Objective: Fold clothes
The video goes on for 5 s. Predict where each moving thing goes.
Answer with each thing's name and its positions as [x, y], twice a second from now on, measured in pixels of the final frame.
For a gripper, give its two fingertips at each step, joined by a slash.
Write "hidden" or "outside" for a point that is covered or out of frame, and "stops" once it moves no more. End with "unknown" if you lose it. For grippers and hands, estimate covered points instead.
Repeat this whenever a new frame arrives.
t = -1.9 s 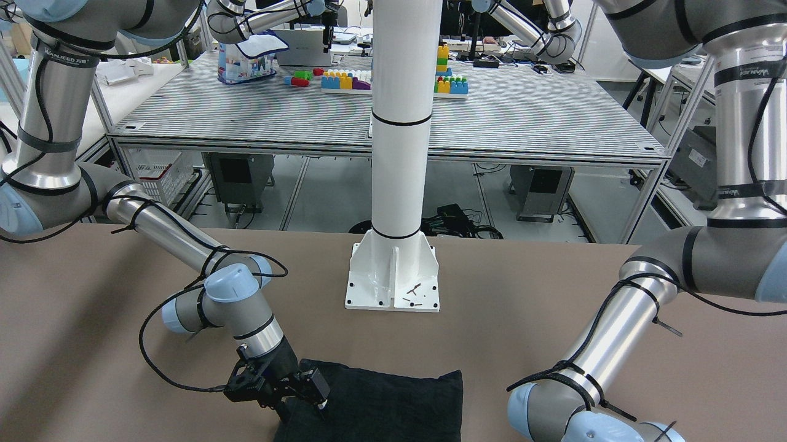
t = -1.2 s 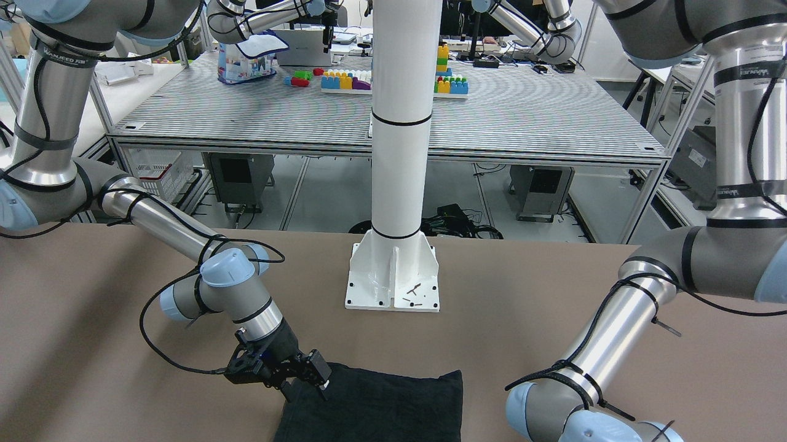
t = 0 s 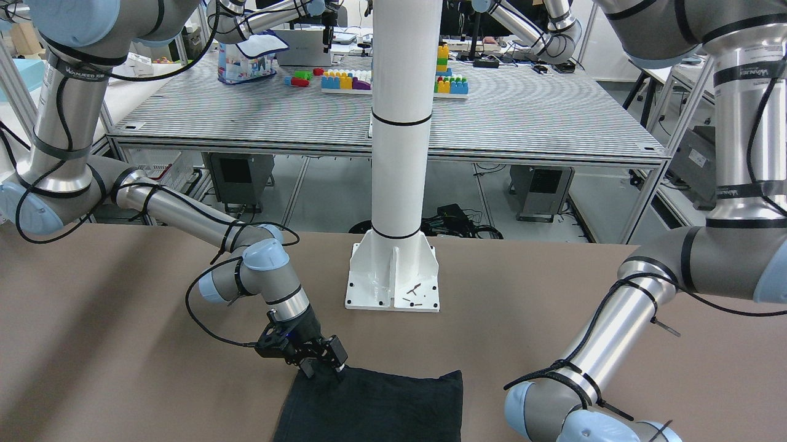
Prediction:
black garment: [369, 415] [372, 415] [376, 416] [379, 416] [380, 413] [380, 412] [380, 411] [379, 410] [377, 405] [374, 400] [372, 394]
left gripper: [310, 377]/[339, 373] [321, 380]/[342, 377] [331, 382]/[344, 380] [341, 383]/[346, 382] [346, 375]/[351, 373] [346, 373]/[351, 371] [345, 373]/[349, 371] [341, 371]/[346, 370] [340, 362]/[345, 361] [340, 352]/[345, 350] [340, 342]/[344, 340]
right gripper: outside outside outside outside [449, 414]/[483, 427] [448, 403]/[482, 416] [447, 389]/[480, 401] [443, 374]/[474, 385] [443, 363]/[467, 372] [444, 353]/[460, 358] [445, 342]/[453, 345]

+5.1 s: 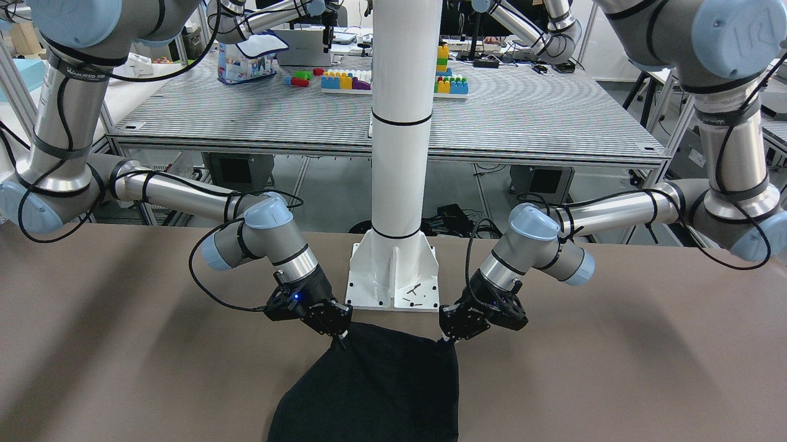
black garment: [371, 393] [370, 386] [368, 382] [360, 406] [353, 429] [350, 437] stops
left gripper: [339, 340]/[344, 338] [338, 325]/[343, 323] [335, 317]/[340, 315] [315, 369]/[321, 367] [295, 421]/[302, 419] [286, 437]/[295, 436] [283, 440]/[292, 439] [280, 441]/[289, 441] outside outside outside
right gripper: [445, 340]/[451, 343] [448, 328]/[455, 330] [450, 322]/[457, 323] [442, 371]/[449, 373] [434, 420]/[441, 423] [430, 436]/[438, 438] [428, 439]/[436, 440] [426, 441]/[434, 441] outside outside outside

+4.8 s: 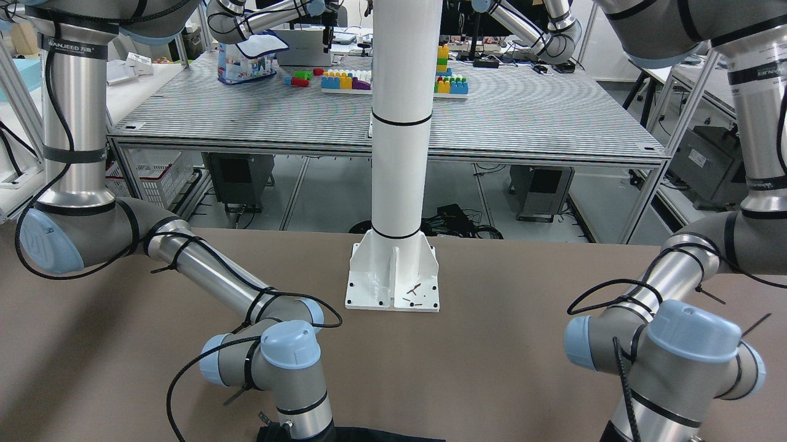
black garment: [350, 441] [350, 441] [350, 441] [350, 441] [350, 441] [343, 441] [313, 441] [282, 441] [255, 441] [231, 441] [230, 441]

